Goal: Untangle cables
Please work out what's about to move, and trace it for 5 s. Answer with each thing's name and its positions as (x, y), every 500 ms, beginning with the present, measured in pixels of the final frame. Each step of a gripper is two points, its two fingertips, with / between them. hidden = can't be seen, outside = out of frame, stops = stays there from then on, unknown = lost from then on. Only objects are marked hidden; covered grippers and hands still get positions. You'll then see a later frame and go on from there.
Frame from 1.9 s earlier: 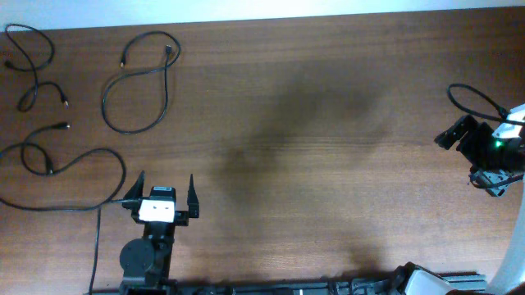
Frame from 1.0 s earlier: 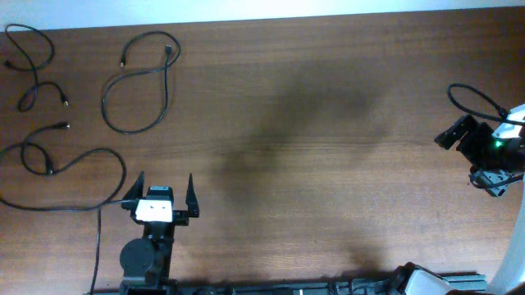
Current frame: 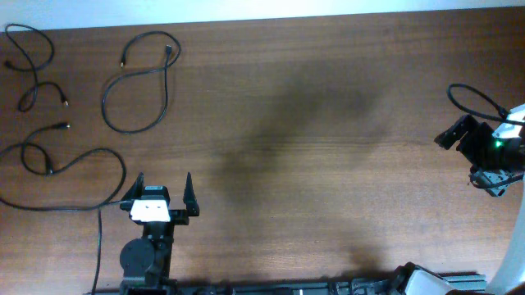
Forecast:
robot's left gripper: (143, 175)/(187, 175) (129, 178)/(173, 173) (124, 180)/(168, 173) stops
robot's right gripper: (437, 140)/(469, 173) (437, 140)/(469, 173) (437, 140)/(469, 173) (437, 140)/(469, 173) (437, 153)/(472, 185) (393, 143)/(435, 160) (388, 171)/(429, 187) (393, 185)/(435, 201) (393, 191)/(436, 207) (399, 205)/(442, 220) (408, 209)/(453, 220)

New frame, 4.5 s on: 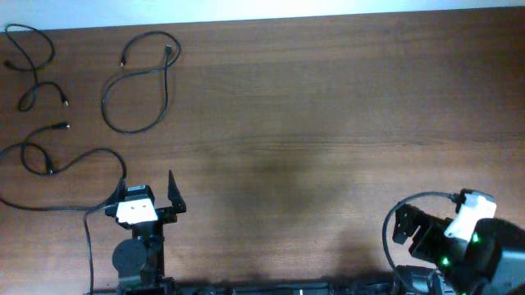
robot's right gripper: (399, 205)/(442, 220) (408, 209)/(453, 220) (405, 168)/(452, 168) (389, 156)/(431, 155) (382, 157)/(424, 154) (373, 164)/(415, 160) (377, 164)/(421, 160) stops

